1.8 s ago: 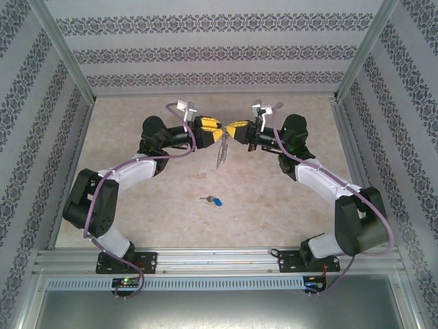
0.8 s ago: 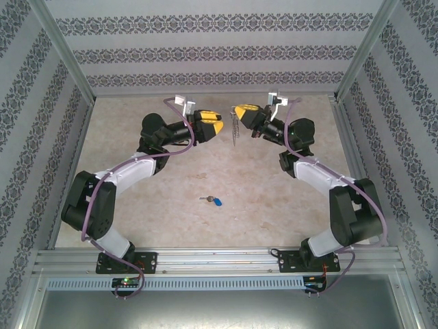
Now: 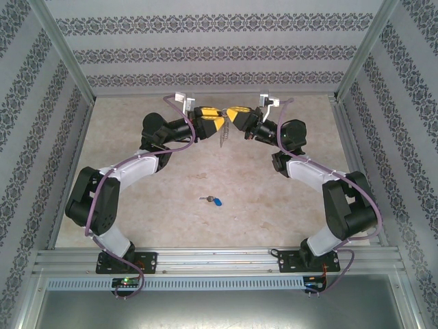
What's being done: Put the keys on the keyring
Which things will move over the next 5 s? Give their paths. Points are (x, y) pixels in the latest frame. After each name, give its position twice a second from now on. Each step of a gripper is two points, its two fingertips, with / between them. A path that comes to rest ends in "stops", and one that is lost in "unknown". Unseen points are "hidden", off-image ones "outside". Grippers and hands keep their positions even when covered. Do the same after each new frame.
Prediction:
large metal keyring with small rings: (224, 130) (224, 135) (231, 130) (229, 135) (222, 141) (227, 143) (230, 146) (231, 144) (232, 140) (231, 137) (229, 134)
robot's left gripper: (222, 113)/(223, 119) (224, 112)/(225, 117) (224, 113)/(224, 113) (225, 119)/(225, 119) (228, 120)/(228, 120) (227, 128)/(227, 128) (227, 129)/(227, 129) (225, 124)/(227, 130) (216, 109)/(221, 115) (221, 110)/(223, 115) (224, 112)/(226, 117)
robot's right gripper: (229, 110)/(229, 110) (228, 111)/(228, 111) (228, 111)/(228, 111) (245, 108)/(247, 105) (239, 126)/(242, 122) (233, 130)/(235, 125) (229, 131)/(230, 128) (230, 128)/(230, 127) (236, 121)/(237, 121) (237, 116)/(237, 115) (232, 115)/(232, 115)

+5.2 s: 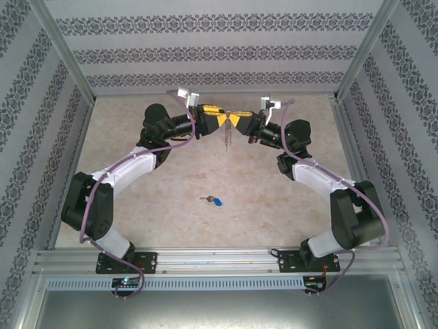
large metal keyring with small rings: (228, 133) (228, 134) (226, 134) (226, 135) (229, 138) (227, 144) (224, 149) (222, 148) (206, 145) (199, 141) (197, 138)
robot's left gripper: (224, 112)/(226, 116) (226, 114)/(227, 117) (226, 114)/(227, 117) (227, 114)/(227, 114) (229, 118)/(229, 118) (226, 127)/(226, 127) (226, 133)/(226, 133) (222, 131)/(222, 132) (204, 129)/(204, 129) (193, 125)/(193, 125) (192, 123)/(192, 123)
robot's right gripper: (231, 116)/(231, 115) (230, 115)/(230, 115) (230, 115)/(230, 115) (230, 115)/(230, 115) (250, 116)/(254, 112) (248, 126)/(252, 122) (234, 134)/(237, 128) (235, 143)/(240, 139) (223, 182)/(229, 179) (213, 203)/(219, 199) (217, 200)/(222, 197)

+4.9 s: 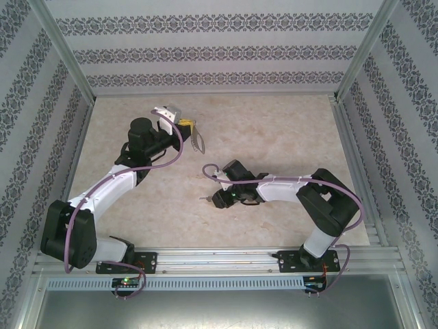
key with blue tag: (211, 200) (231, 194) (233, 195) (233, 195) (234, 194) (235, 194) (235, 194) (234, 195) (234, 197) (239, 200) (240, 200)
robot's right gripper: (215, 201)/(220, 198) (234, 192)/(236, 191) (233, 186)/(235, 185) (227, 197)/(230, 196) (234, 190)/(241, 189) (233, 180)/(240, 181) (235, 187)/(244, 187) (229, 186)/(238, 185) (232, 191)/(238, 190) (235, 188)/(236, 187) (236, 190)/(242, 189)

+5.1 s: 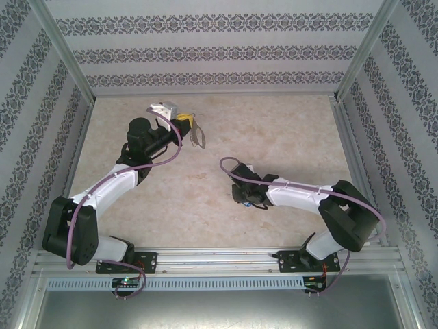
key with blue tag: (240, 199) (235, 196) (231, 194) stops
robot's right gripper: (237, 193)/(244, 192) (236, 198)/(245, 196) (231, 188)/(239, 186) (228, 190)/(237, 187) (232, 194)/(239, 193) (233, 187)/(239, 189) (229, 187)/(234, 191) (229, 190)/(234, 193) stops

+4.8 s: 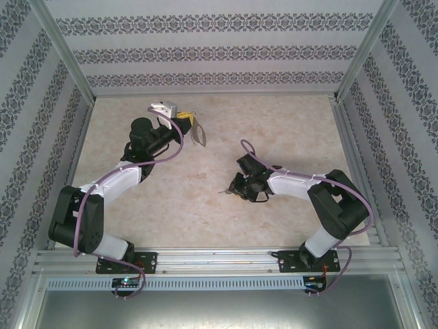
key with blue tag: (230, 193) (230, 193) (234, 180) (235, 167) (228, 167) (227, 182) (226, 190) stops
robot's right gripper: (232, 191)/(236, 193) (231, 190)/(234, 192) (233, 188)/(233, 188) (236, 161)/(237, 161) (231, 162)/(232, 162) (230, 182)/(230, 182) (224, 185)/(230, 183) (225, 184)/(232, 183) (224, 188)/(229, 188) stops

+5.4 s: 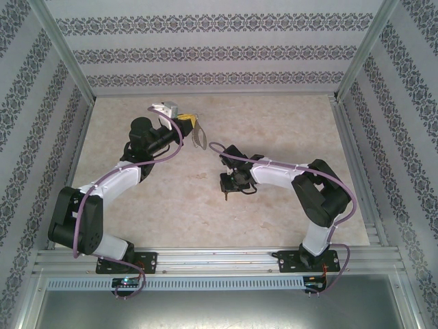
large metal keyring with small rings: (199, 134) (199, 134) (199, 134) (203, 136) (212, 144) (218, 149) (222, 155) (223, 157) stops
key with blue tag: (226, 190) (226, 190) (231, 178) (234, 157) (235, 148) (236, 145) (232, 146) (228, 147) stops
robot's left gripper: (194, 117)/(194, 117) (194, 117)/(194, 117) (194, 117)/(194, 117) (198, 121)/(198, 121) (209, 129)/(209, 129) (219, 133)/(219, 133) (223, 139)/(223, 140) (223, 143)/(223, 143) stops
robot's right gripper: (225, 188)/(229, 188) (226, 186)/(226, 186) (233, 175)/(233, 175) (236, 153)/(237, 153) (239, 140)/(239, 140) (240, 140)/(240, 140) (236, 141)/(237, 141) (230, 144)/(230, 144) (230, 145)/(231, 145) (229, 143)/(230, 142) (229, 141)/(229, 141)

